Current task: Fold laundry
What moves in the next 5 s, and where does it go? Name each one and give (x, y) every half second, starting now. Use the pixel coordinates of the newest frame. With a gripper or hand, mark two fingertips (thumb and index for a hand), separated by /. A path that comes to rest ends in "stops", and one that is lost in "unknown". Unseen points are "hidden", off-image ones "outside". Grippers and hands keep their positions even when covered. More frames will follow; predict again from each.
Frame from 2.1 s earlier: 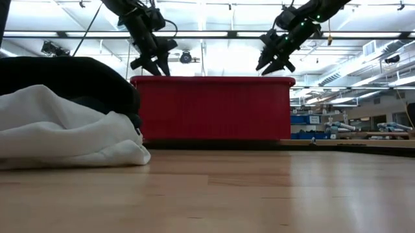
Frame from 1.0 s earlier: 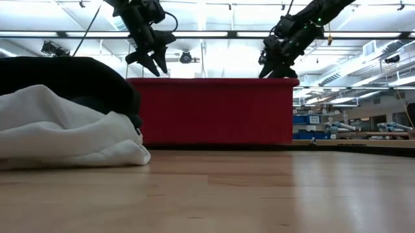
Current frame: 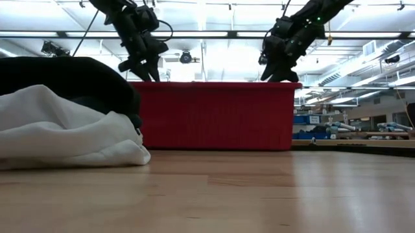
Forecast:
red plastic bin: (214, 116) (214, 116) (215, 115) (215, 115) (216, 115) (216, 115) (216, 115) (216, 115) (214, 108) (217, 108) (220, 109)
robot's left gripper: (152, 85)/(158, 83) (157, 76)/(163, 72) (150, 84)/(156, 81) (150, 84)/(156, 80) (154, 72)/(159, 66) (157, 66)/(161, 60) (148, 71)/(149, 69) (144, 78)/(145, 78) (148, 85)/(150, 89) (156, 65)/(161, 65) (117, 13)/outside
robot's right gripper: (260, 82)/(264, 88) (258, 68)/(262, 75) (265, 76)/(268, 84) (267, 74)/(269, 82) (265, 76)/(268, 82) (252, 40)/(253, 47) (257, 56)/(255, 63) (255, 75)/(253, 80) (256, 88)/(258, 84) (252, 68)/(258, 69) (237, 46)/(239, 56)

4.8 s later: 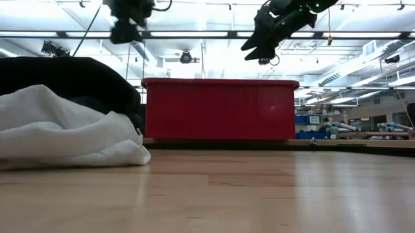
folded white garment: (62, 131) (63, 131) (101, 134) (163, 138) (175, 138) (175, 138) (175, 138) (177, 140) stops
folded black garment: (64, 92) (64, 95) (99, 107) (154, 118) (162, 116) (162, 116) (162, 116) (162, 117) (168, 118) (178, 118) (180, 118)
robot's left gripper: (147, 44)/(150, 32) (84, 54)/(79, 38) (110, 133)/(109, 129) (171, 130)/(174, 129) (165, 85)/(166, 82) (136, 100)/(139, 98) (127, 120)/(132, 119) (118, 139)/(125, 137) (116, 143)/(122, 138) (118, 119)/(119, 111) (111, 109)/(113, 108)
robot's right gripper: (240, 48)/(243, 58) (233, 45)/(237, 55) (232, 43)/(235, 53) (232, 40)/(235, 51) (237, 42)/(237, 56) (224, 54)/(222, 72) (193, 57)/(195, 77) (175, 82)/(181, 102) (207, 131)/(211, 140) (248, 134)/(251, 135) (274, 110)/(276, 116)

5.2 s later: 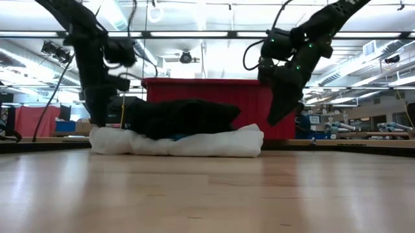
folded white garment: (177, 142) (177, 142) (176, 143) (185, 137) (194, 120) (201, 94) (206, 69) (205, 52) (212, 52) (211, 70) hidden
folded black garment: (180, 118) (180, 118) (182, 118) (188, 109) (195, 87) (201, 57) (205, 31) (204, 20) (211, 26) (211, 49) (214, 80)
folded blue garment: (180, 137) (180, 137) (180, 137) (185, 135) (191, 116) (197, 86) (202, 58) (203, 43) (211, 47) (211, 68) hidden
robot's left gripper: (102, 126)/(104, 127) (98, 131)/(98, 135) (118, 149)/(116, 153) (165, 135)/(166, 135) (177, 126)/(177, 125) (185, 101)/(186, 99) (198, 67)/(199, 64) (198, 46)/(200, 43) (207, 48)/(210, 46) (205, 65)/(208, 64) (201, 98)/(205, 98)
robot's right gripper: (269, 121)/(271, 125) (270, 134)/(273, 134) (255, 153)/(257, 154) (222, 148)/(224, 150) (211, 129)/(213, 131) (210, 99)/(213, 103) (218, 61)/(221, 67) (210, 43)/(213, 47) (217, 41)/(221, 45) (217, 60)/(220, 63) (225, 91)/(229, 94)

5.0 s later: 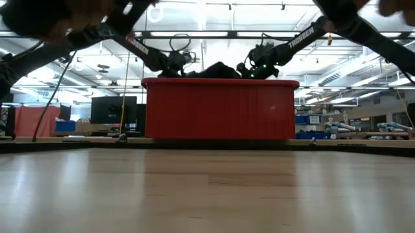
hand on the left: (104, 14)/(131, 38) (53, 54)/(88, 70) (35, 28)/(77, 45) outside outside outside outside outside outside outside outside
robot's left gripper: (201, 98)/(205, 98) (191, 120)/(196, 120) (185, 110)/(193, 111) (181, 92)/(189, 93) (184, 50)/(190, 47) (198, 30)/(202, 26) (167, 49)/(171, 41) (130, 63)/(130, 53) (119, 81)/(118, 77) (114, 96)/(114, 96) (114, 98)/(114, 97)
robot's right gripper: (225, 91)/(229, 94) (246, 108)/(252, 111) (246, 101)/(257, 106) (248, 81)/(257, 85) (246, 36)/(253, 46) (258, 1)/(260, 18) (277, 21)/(280, 45) (301, 43)/(304, 67) (298, 45)/(299, 72) (303, 46)/(303, 73) (309, 37)/(300, 62)

